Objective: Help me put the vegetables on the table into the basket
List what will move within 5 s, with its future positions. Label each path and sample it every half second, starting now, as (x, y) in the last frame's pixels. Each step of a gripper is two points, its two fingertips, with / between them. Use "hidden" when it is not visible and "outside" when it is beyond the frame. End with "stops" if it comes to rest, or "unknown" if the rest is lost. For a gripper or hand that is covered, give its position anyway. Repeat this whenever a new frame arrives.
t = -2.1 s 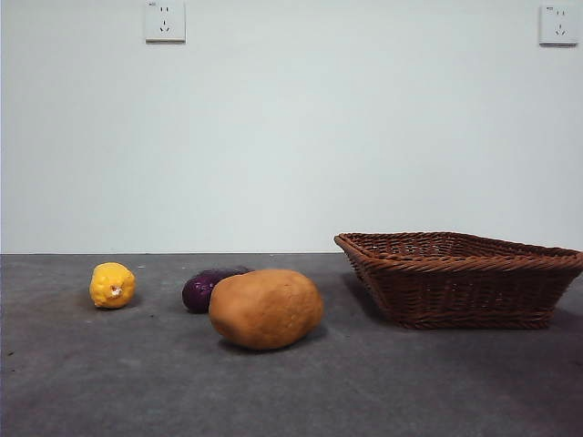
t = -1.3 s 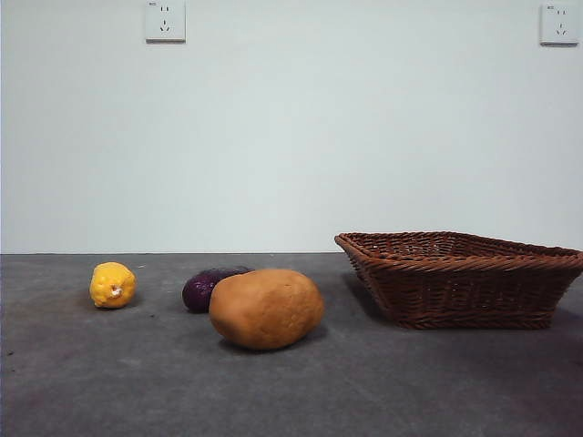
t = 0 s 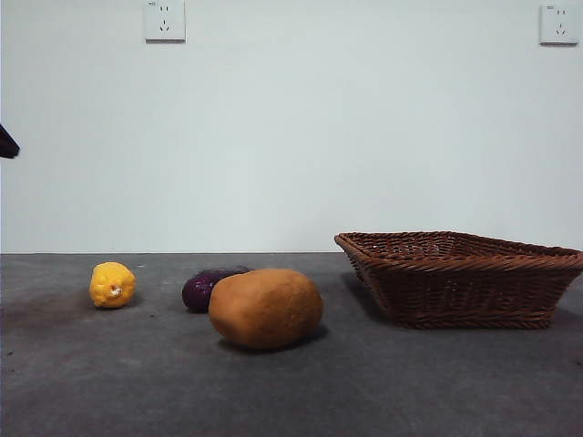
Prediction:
brown wicker basket: (460, 279) (460, 279) (464, 261) (472, 233) (485, 60) (492, 7) (487, 4) (497, 25) (517, 173) (487, 168) (478, 163)
yellow corn cob: (112, 285) (112, 285) (112, 285) (112, 285) (112, 285) (112, 285) (98, 286) (151, 206) (322, 76) (402, 127) (416, 157)
left gripper: (0, 187)/(17, 154) (0, 206)/(36, 171) (0, 207)/(35, 173) (0, 206)/(33, 172) (33, 232)/(117, 211) (65, 294)/(146, 284) (75, 288)/(125, 291) (131, 204)/(174, 206) (301, 84)/(348, 66) (380, 135)/(433, 118) (326, 124)/(411, 68)
right gripper: outside (486, 200)/(556, 226) (485, 222)/(531, 232) (511, 200)/(523, 199) (560, 17)/(571, 16) outside outside outside (581, 117)/(581, 117) (566, 111)/(577, 110) (556, 103)/(566, 102)

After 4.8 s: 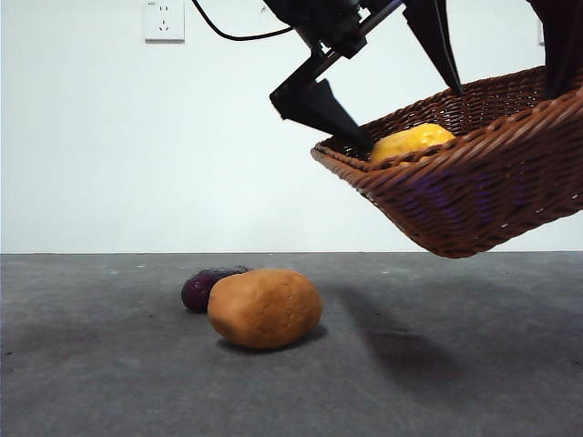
brown wicker basket: (474, 159) (486, 168) (541, 176) (561, 178) (562, 179) (558, 176) (542, 166) (473, 145) (457, 142) (482, 157) (491, 163)
yellow corn cob: (413, 148) (423, 171) (488, 183) (511, 185) (515, 185) (508, 181) (490, 169) hidden hidden (424, 162) (426, 163)
large brown potato: (265, 309) (265, 309) (265, 309) (265, 309) (264, 309) (285, 242) (380, 0) (480, 5) (496, 83) (521, 118) (530, 129)
left gripper: (372, 148)/(460, 94) (246, 83)/(326, 23) (209, 95)/(266, 46) (252, 215)/(305, 212) (244, 291)/(291, 307) (254, 234)/(287, 248) (355, 10)/(391, 0) (441, 31)/(490, 0) (415, 93)/(508, 10) (239, 160)/(312, 134) (191, 258)/(256, 250)
right gripper: (552, 100)/(563, 99) (562, 108)/(573, 107) outside outside outside outside outside (556, 92)/(567, 91) (543, 85)/(554, 84) (565, 101)/(575, 100) (573, 106)/(581, 105)

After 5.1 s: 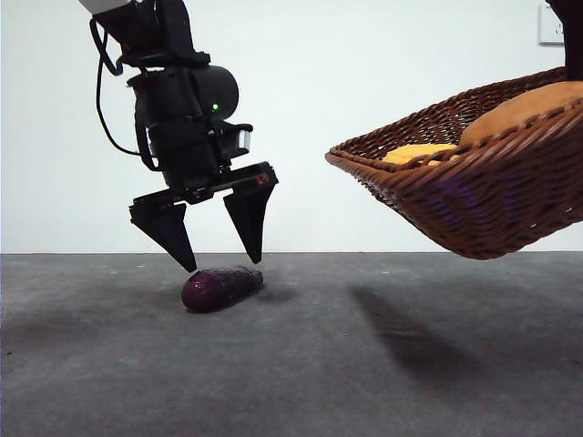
brown wicker basket: (491, 163) (495, 163) (496, 164) (495, 163) (510, 171) (492, 152) (467, 130) (456, 133) (458, 209) (452, 256) (460, 276)
yellow corn cob: (426, 163) (430, 164) (431, 164) (430, 164) (442, 176) (442, 177) hidden (387, 133) (384, 205) (381, 245) (392, 263)
large brown potato: (530, 129) (536, 127) (537, 127) (537, 127) (548, 141) (545, 140) hidden (474, 102) (459, 191) (441, 251) (454, 269)
purple eggplant: (221, 289) (221, 289) (222, 287) (239, 239) (283, 125) (358, 47) (401, 42) hidden (401, 230) (397, 239) (408, 259)
left gripper: (192, 271)/(257, 263) (186, 282)/(249, 279) (181, 293)/(235, 292) (208, 238)/(246, 243) (249, 131)/(290, 121) (316, 62)/(370, 37) (344, 53)/(397, 26) (308, 42)/(346, 12) outside outside outside
right gripper: (573, 106)/(581, 105) (578, 106)/(581, 105) (579, 106)/(581, 105) (579, 106)/(581, 105) (581, 109)/(581, 108) (572, 94)/(577, 93) (549, 76)/(560, 75) (530, 79)/(540, 78) (510, 168)/(521, 167) (488, 233)/(499, 232) (499, 250)/(513, 251)

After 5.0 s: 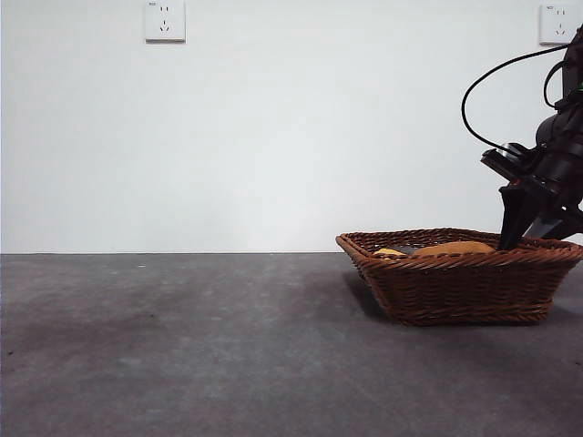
right gripper: (500, 252)/(511, 251) (481, 198)/(557, 239) outside outside outside outside (557, 51)/(581, 77) (536, 27)/(581, 55) (531, 22)/(581, 50) (531, 22)/(581, 50) outside

